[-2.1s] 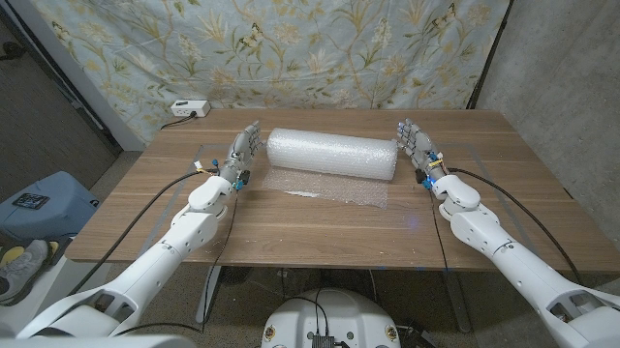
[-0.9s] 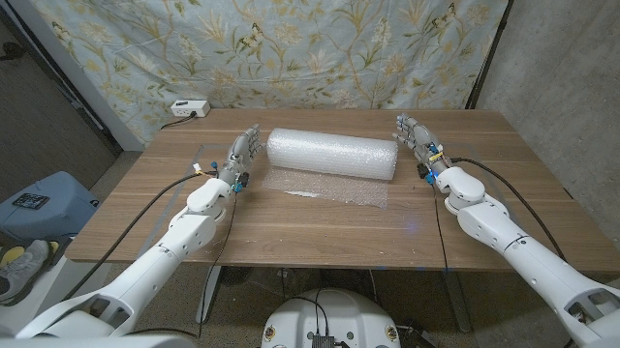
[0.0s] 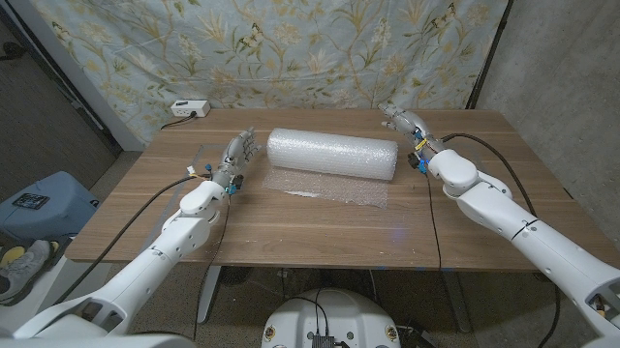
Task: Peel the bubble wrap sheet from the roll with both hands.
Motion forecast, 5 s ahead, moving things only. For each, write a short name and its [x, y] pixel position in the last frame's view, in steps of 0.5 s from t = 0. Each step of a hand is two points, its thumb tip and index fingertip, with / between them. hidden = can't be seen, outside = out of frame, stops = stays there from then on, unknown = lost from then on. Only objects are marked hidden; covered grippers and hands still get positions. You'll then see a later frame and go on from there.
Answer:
left robot hand: [262, 147]/[253, 127] [259, 145]/[250, 124] [256, 142]/[247, 121] [253, 141]/[244, 121] [253, 142]/[243, 122] [251, 144]/[243, 124] [250, 146]/[240, 126] [249, 147]/[239, 127] [248, 148]/[238, 128] stops
right robot hand: [382, 124]/[381, 105] [367, 117]/[368, 104] [350, 114]/[356, 104] [337, 119]/[345, 105] [329, 123]/[339, 105] [324, 130]/[333, 108] [316, 140]/[327, 113] [314, 146]/[325, 116] [313, 151]/[324, 120] [313, 154]/[324, 123] [314, 158]/[324, 126]

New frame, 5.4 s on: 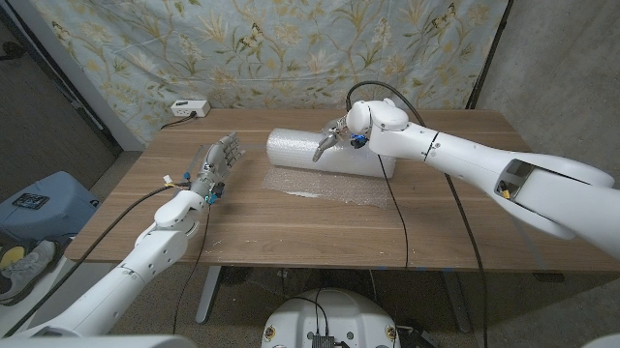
bubble wrap roll: [331, 158] [331, 157] [331, 157] [331, 158] [332, 159] [335, 160] [339, 161] [341, 160] [344, 156] [347, 154] [351, 153]
left robot hand: [246, 151]/[235, 132] [245, 153]/[235, 133] [246, 155]/[237, 134] [249, 156]/[241, 136] [251, 156]/[244, 137] [255, 157]/[247, 137] [259, 156]/[252, 137] [263, 154]/[257, 136] [267, 154]/[261, 135] [270, 153]/[264, 133] [272, 152]/[267, 133]
right robot hand: [314, 160]/[325, 129] [315, 162]/[325, 130] [316, 163]/[325, 132] [319, 163]/[325, 134] [321, 165]/[325, 136] [324, 166]/[326, 136] [328, 165]/[329, 136] [330, 162]/[333, 133] [333, 158]/[339, 129] [336, 153]/[345, 125] [338, 150]/[349, 122]

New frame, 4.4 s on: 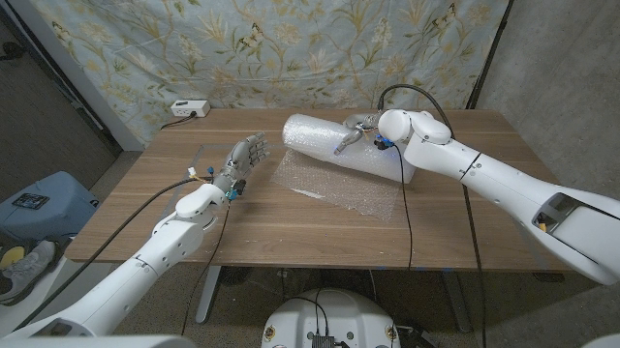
bubble wrap roll: [347, 155] [350, 154] [354, 152] [354, 150] [354, 149] [354, 145] [354, 141] [351, 135] [348, 128] [346, 123] [345, 118]
left robot hand: [269, 153]/[263, 133] [271, 152]/[266, 133] [274, 153]/[270, 133] [275, 152]/[271, 133] [276, 152]/[272, 132] [275, 146]/[271, 131] [276, 140]/[271, 130] [275, 134]/[274, 134] [280, 134]/[279, 136] [285, 135]/[284, 138] [290, 136]/[290, 139]
right robot hand: [335, 154]/[344, 126] [337, 151]/[348, 123] [340, 148]/[353, 121] [340, 147]/[352, 119] [339, 146]/[352, 117] [339, 143]/[352, 113] [338, 138]/[352, 108] [335, 131]/[351, 102] [333, 124]/[351, 95] [333, 118]/[351, 89] [333, 112]/[352, 84]

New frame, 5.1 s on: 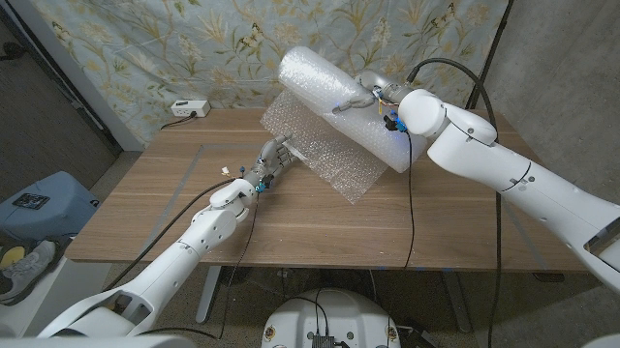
bubble wrap roll: [344, 117] [342, 112] [338, 112] [334, 113] [332, 115] [333, 120] [336, 123] [343, 125] [351, 127] [356, 128] [361, 130]
left robot hand: [291, 136]/[292, 139] [298, 138]/[299, 142] [307, 140]/[308, 145] [315, 142]/[314, 147] [311, 144]/[314, 149] [310, 144]/[313, 148] [311, 144]/[314, 148] [314, 144]/[316, 148] [318, 144]/[319, 149] stops
right robot hand: [333, 111]/[352, 83] [330, 106]/[350, 79] [326, 106]/[345, 79] [322, 107]/[342, 79] [321, 108]/[341, 81] [322, 112]/[344, 86] [324, 112]/[348, 91] [332, 112]/[354, 96] [341, 111]/[360, 101] [349, 110]/[366, 106] [357, 111]/[370, 111]

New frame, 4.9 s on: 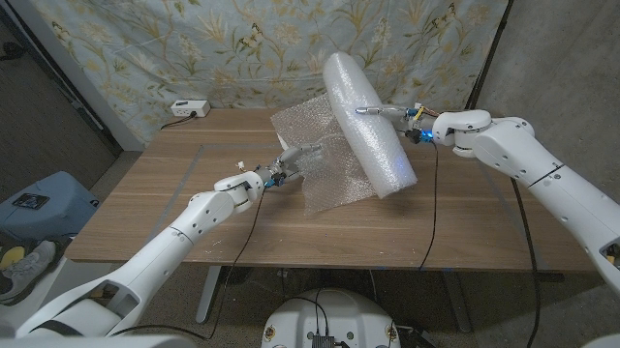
left robot hand: [322, 146]/[322, 151] [320, 144]/[321, 149] [319, 142]/[320, 148] [318, 142]/[319, 148] [315, 142]/[316, 148] [312, 143]/[313, 149] [308, 144]/[309, 150] [307, 142]/[308, 148] [309, 143]/[310, 148] stops
right robot hand: [356, 110]/[370, 110] [361, 112]/[372, 116] [366, 115]/[374, 123] [369, 116]/[374, 126] [370, 116]/[373, 128] [368, 115]/[370, 129] [367, 114]/[367, 130] [370, 113]/[369, 130] [376, 112]/[371, 130] [380, 111]/[373, 130] [381, 111]/[373, 130]

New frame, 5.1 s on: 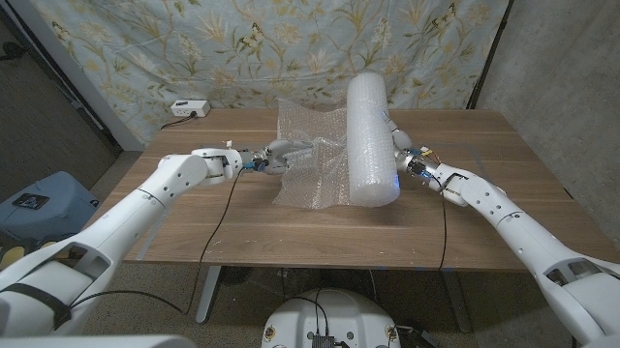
bubble wrap roll: [361, 142] [361, 145] [361, 146] [365, 146] [370, 147] [372, 149] [374, 151] [376, 151] [374, 151] [371, 154] [370, 158]
left robot hand: [313, 145]/[313, 150] [311, 147]/[311, 151] [308, 148]/[308, 152] [306, 148]/[306, 152] [304, 148]/[304, 152] [305, 148]/[305, 152] [305, 149]/[306, 153] [305, 149]/[305, 153] [303, 149]/[303, 153] [300, 150]/[300, 154] [297, 151]/[297, 155]
right robot hand: [382, 111]/[373, 130] [383, 114]/[373, 133] [385, 116]/[375, 135] [389, 115]/[379, 136] [393, 117]/[384, 137] [396, 119]/[387, 138] [398, 121]/[389, 139] [401, 121]/[391, 140] [402, 121]/[391, 140] stops

